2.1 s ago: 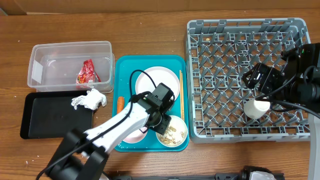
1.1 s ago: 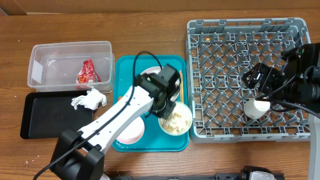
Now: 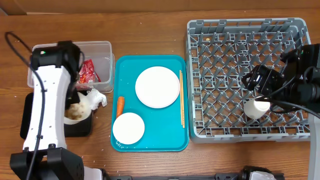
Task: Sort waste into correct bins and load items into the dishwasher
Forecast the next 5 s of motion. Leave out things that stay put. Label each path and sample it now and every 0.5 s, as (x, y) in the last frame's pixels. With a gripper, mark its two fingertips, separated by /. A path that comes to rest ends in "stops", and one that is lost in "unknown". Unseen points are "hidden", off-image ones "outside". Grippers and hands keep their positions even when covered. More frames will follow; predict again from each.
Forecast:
white bowl: (76, 109) (66, 111) (58, 114) hidden hidden (31, 107) (31, 105) (31, 103) (29, 94) (61, 84) (134, 75)
robot's left gripper: (52, 113)/(52, 113) (31, 116)/(32, 116) (34, 124)/(34, 124) (25, 118)/(25, 118) (23, 113)/(23, 113) (20, 101)/(20, 101) (25, 90)/(25, 90) (22, 91)/(22, 91) (21, 84)/(21, 84) (31, 80)/(31, 80) (127, 62)/(128, 62)
robot's right gripper: (242, 84)/(267, 95) (242, 85)/(267, 96) (242, 85)/(267, 97) (242, 88)/(267, 100) (241, 90)/(267, 102) (241, 90)/(267, 102) (241, 89)/(267, 101) (241, 91)/(267, 102) (241, 91)/(267, 103) (241, 91)/(267, 103) (226, 74)/(246, 80)

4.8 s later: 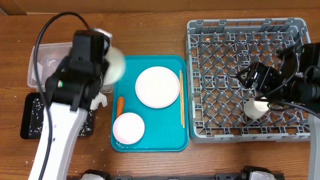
white bowl: (110, 65) (159, 84) (162, 79) (162, 78) (162, 78) (162, 78) (157, 83) (168, 80) (217, 59) (231, 57) (246, 54)
robot's left gripper: (91, 57)/(92, 57) (149, 66)/(149, 66) (138, 69)/(160, 81) (137, 80)/(143, 80) (129, 80)/(139, 78) (122, 72)/(138, 71) (122, 76)/(137, 75) (113, 78)/(139, 78) stops
robot's right gripper: (235, 79)/(257, 88) (215, 77)/(236, 79) (217, 82)/(237, 86) (195, 84)/(210, 85) (168, 82)/(181, 83) (164, 87)/(176, 90) (166, 88)/(169, 89) (176, 86)/(176, 86) (261, 57)/(261, 57) (265, 55)/(265, 55) (251, 59)/(254, 59)

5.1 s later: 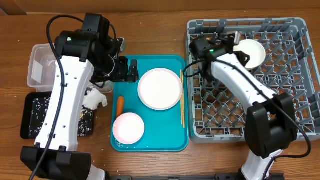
white bowl: (249, 54) (246, 57) (243, 59) (240, 60) (237, 62) (227, 67) (221, 68) (224, 69) stops
robot's right gripper: (246, 59)/(249, 59) (233, 52)/(245, 53) (233, 58)/(246, 60) (232, 65)/(233, 65) (229, 59)/(229, 59) (229, 68)/(229, 68) (223, 71)/(223, 71) (231, 69)/(231, 69) (231, 71)/(231, 71) (228, 72)/(228, 71) (248, 68)/(252, 71)

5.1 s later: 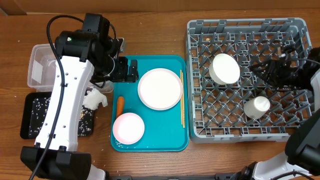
white bowl: (225, 69) (234, 61) (244, 53) hidden (261, 60) (246, 63) (243, 63) (251, 61) (240, 62) (229, 62) (243, 60)
robot's right gripper: (249, 69)/(253, 72) (226, 73)/(235, 77) (259, 63)/(259, 63) (284, 67)/(284, 67) (268, 73)/(268, 73) (254, 70)/(254, 70) (248, 67)/(248, 67) (262, 67)/(262, 67) (247, 66)/(248, 66) (237, 69)/(238, 69) (237, 67)/(237, 67)

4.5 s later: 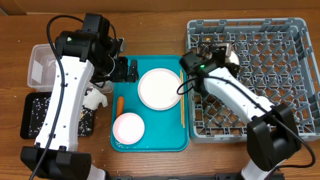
white bowl: (229, 62) (243, 60) (257, 57) (243, 60) (248, 59) (250, 60) (238, 67) (231, 73) (227, 75) stops
pale pink plate: (160, 89) (160, 89) (160, 89) (160, 89) (160, 89) (160, 89) (160, 89) (160, 89) (160, 89) (156, 92) (147, 100)
small pink bowl: (129, 129) (129, 129) (129, 129) (129, 129) (129, 129) (129, 129) (129, 129) (129, 129) (129, 129) (126, 131) (120, 137)
robot's right gripper: (237, 69)/(238, 69) (237, 67)/(237, 67) (267, 63)/(267, 63) (252, 65)/(253, 65) (259, 62)/(259, 62) (257, 65)/(257, 65) (232, 73)/(254, 70) (193, 73)/(220, 73) (165, 89)/(186, 92) (160, 104)/(171, 108) (165, 109)/(166, 109)

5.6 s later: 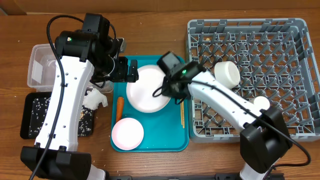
pale pink plate: (149, 89) (201, 73) (254, 57) (261, 63) stops
small pink bowl: (127, 134) (127, 134) (127, 134) (127, 134) (127, 134) (127, 134) (127, 134) (127, 134) (126, 133) (129, 123) (133, 114)
robot's left gripper: (112, 78)/(138, 78) (112, 78)/(138, 78) (112, 78)/(138, 78) (112, 78)/(138, 78) (112, 78)/(138, 78) (113, 74)/(139, 73) (103, 110)/(129, 104) (121, 131)/(121, 131) (126, 130)/(126, 130) (131, 94)/(131, 94) (119, 92)/(122, 92)
robot's right gripper: (175, 91)/(175, 91) (250, 48)/(250, 48) (284, 51)/(284, 51) (266, 65)/(279, 67) (210, 60)/(231, 65) (168, 87)/(190, 86) (165, 90)/(186, 89) (176, 79)/(200, 82) (176, 80)/(200, 82) (177, 81)/(201, 84) (160, 90)/(179, 90)

